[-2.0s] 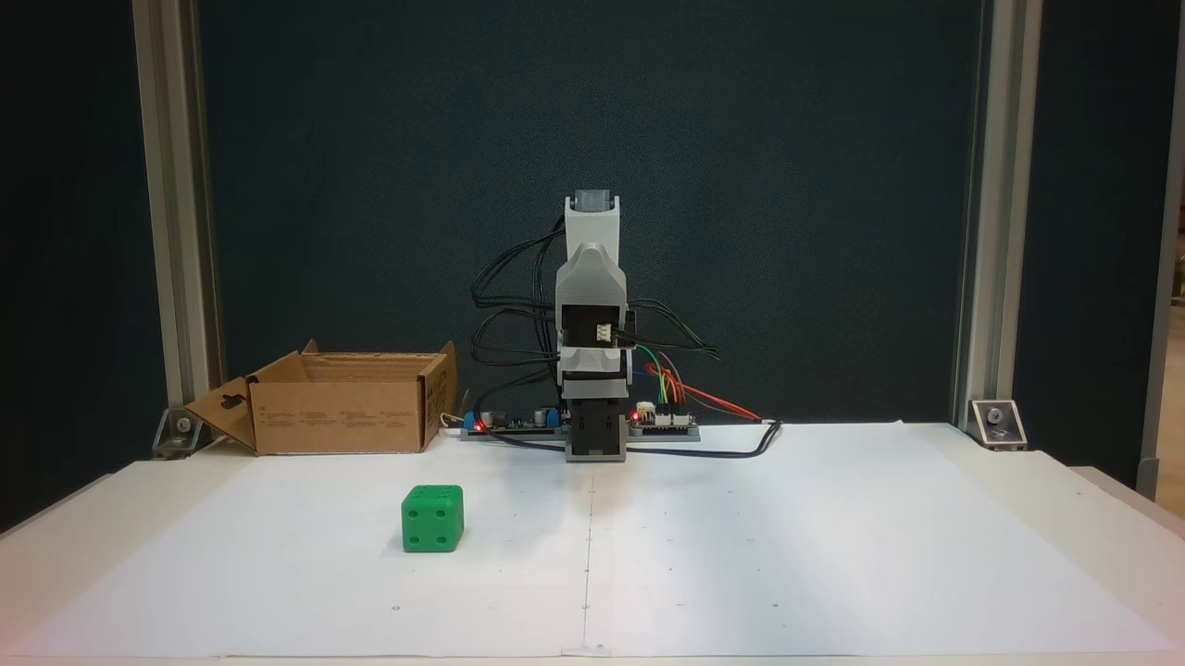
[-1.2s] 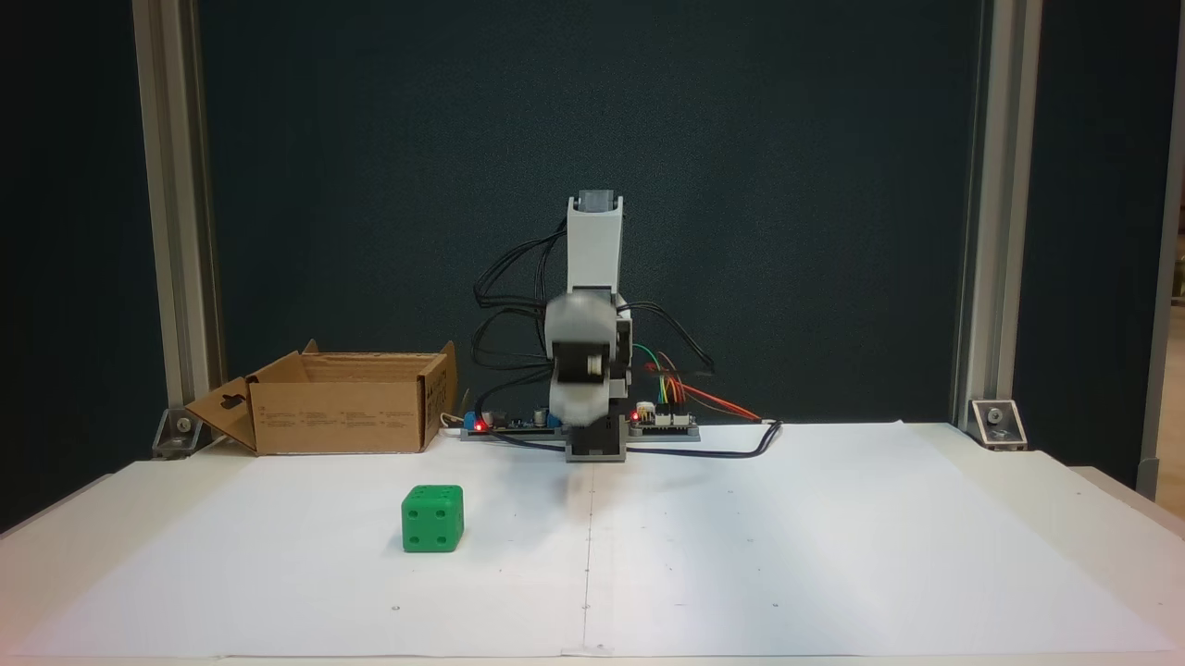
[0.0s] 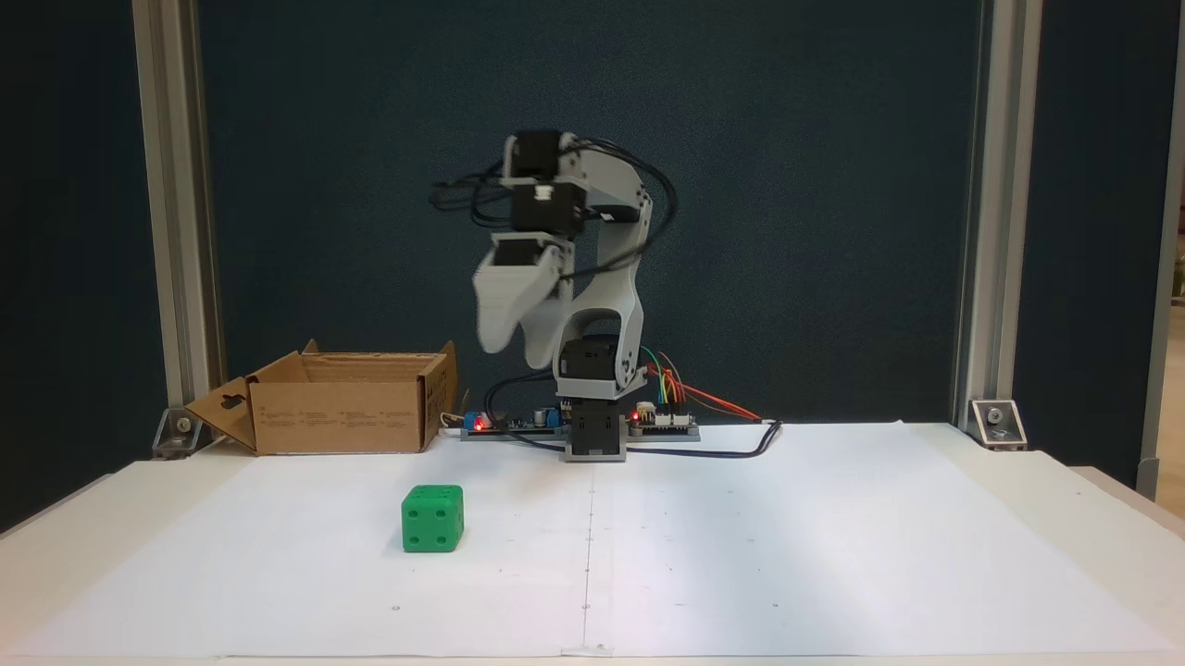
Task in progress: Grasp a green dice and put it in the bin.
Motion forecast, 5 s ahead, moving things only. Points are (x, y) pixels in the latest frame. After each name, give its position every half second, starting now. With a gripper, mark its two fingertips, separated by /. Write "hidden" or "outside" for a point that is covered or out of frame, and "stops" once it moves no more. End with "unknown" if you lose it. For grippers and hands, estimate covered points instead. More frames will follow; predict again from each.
gripper: (487, 356)/(523, 366) (467, 370)/(493, 371) (426, 394)/(454, 390) (435, 443)/(454, 425) (427, 471)/(448, 448) (409, 487)/(435, 461) (418, 516)/(443, 486) (419, 525)/(443, 496) (414, 533)/(438, 505) (418, 555)/(440, 523) (417, 559)/(439, 527)

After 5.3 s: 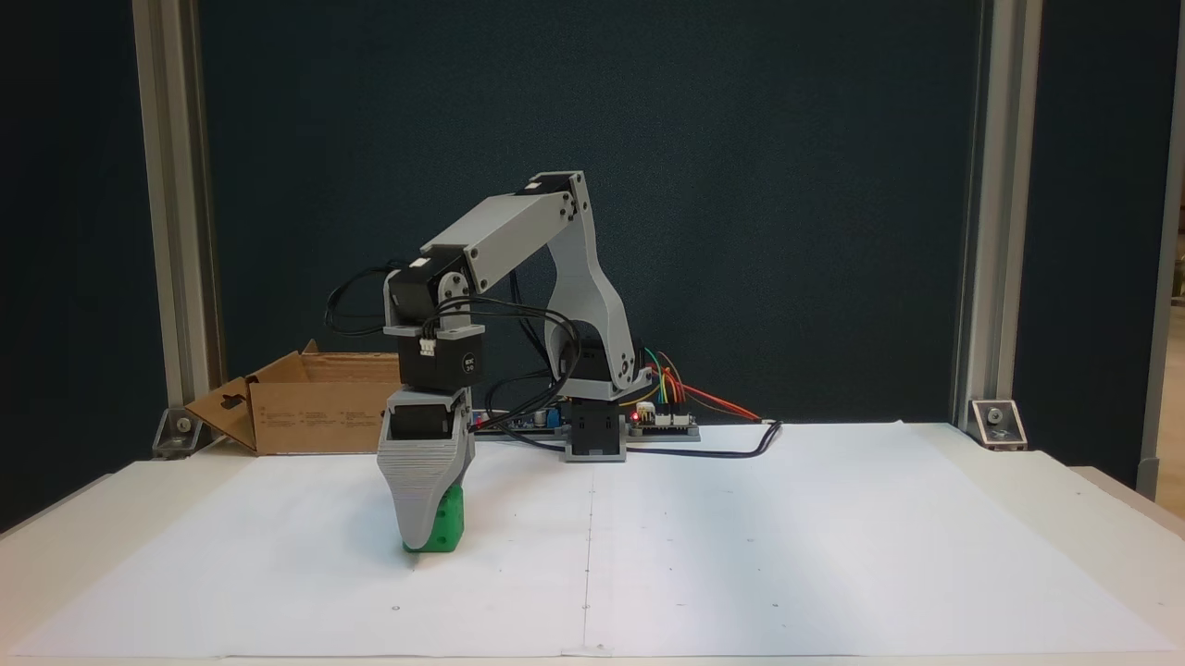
green dice: (431, 518) (431, 518) (431, 518) (433, 518) (433, 512) (450, 372) (361, 266) (353, 330) (346, 383) hidden hidden
gripper: (412, 562)/(435, 531) (414, 565)/(438, 533) (412, 565)/(434, 536) (416, 563)/(434, 540) (415, 559)/(427, 545) (416, 397)/(443, 396) (305, 261)/(339, 278) (305, 328)/(334, 337) (297, 374)/(336, 380) (207, 257)/(267, 297) (364, 155)/(413, 230)

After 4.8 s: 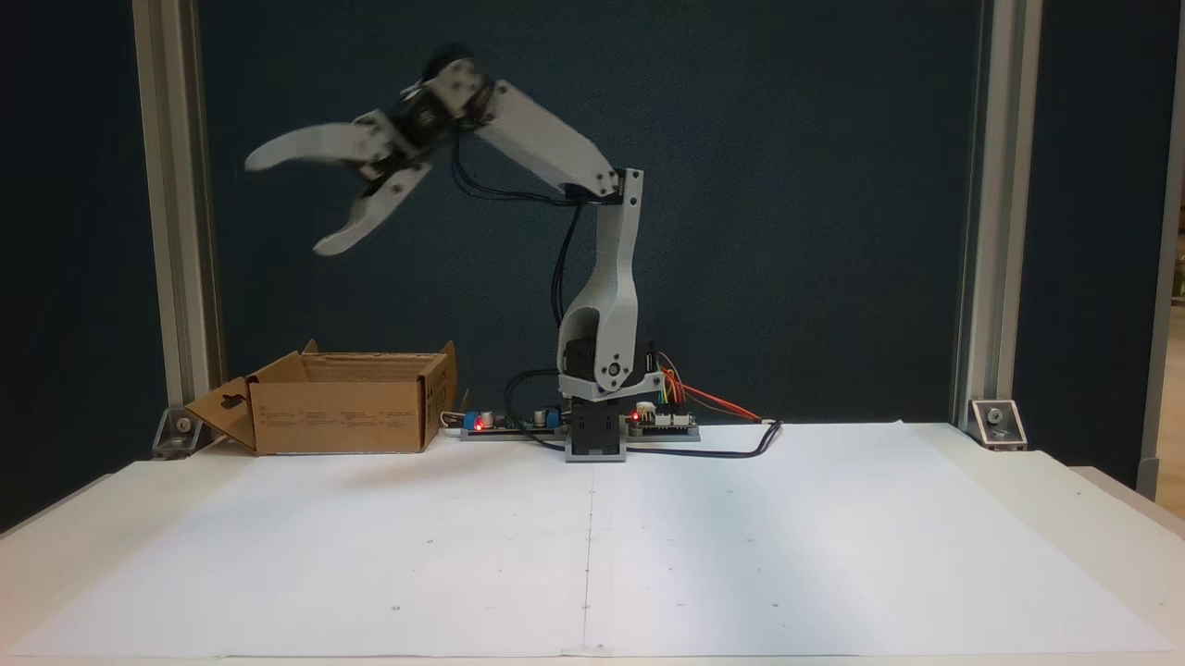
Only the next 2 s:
gripper: (226, 138)/(288, 210) (600, 284)/(603, 339) (603, 378)/(606, 432) (590, 371)/(595, 439) (589, 272)/(593, 351)

